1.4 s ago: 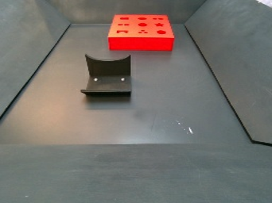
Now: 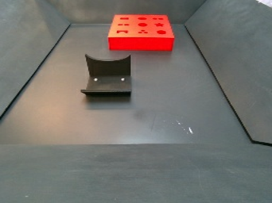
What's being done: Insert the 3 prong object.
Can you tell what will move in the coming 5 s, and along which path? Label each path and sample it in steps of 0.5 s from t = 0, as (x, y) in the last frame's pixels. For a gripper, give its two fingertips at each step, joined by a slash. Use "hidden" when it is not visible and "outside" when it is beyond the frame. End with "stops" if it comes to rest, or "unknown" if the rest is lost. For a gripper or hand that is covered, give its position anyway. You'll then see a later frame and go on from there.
brown three-prong peg: hidden hidden (142, 2) (142, 4) (143, 7) (143, 9) (144, 11) (141, 11) (135, 13) (140, 12) (142, 15)
robot gripper: outside outside outside outside outside (137, 2)/(150, 0) (136, 3)/(151, 1) (133, 3)/(148, 2) (128, 6)/(143, 6) (133, 4)/(148, 4) (135, 8)/(150, 8)

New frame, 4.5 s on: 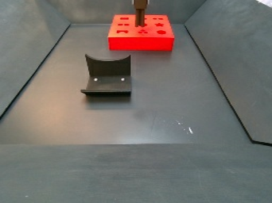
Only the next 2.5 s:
brown three-prong peg: (140, 12) (142, 15) (144, 15) (144, 17) (144, 18) (145, 19)
robot gripper: (133, 4)/(148, 4) (135, 8)/(150, 8) (137, 10)/(152, 9) (137, 11)/(151, 11) (137, 13)/(152, 12) (138, 15)/(153, 15)

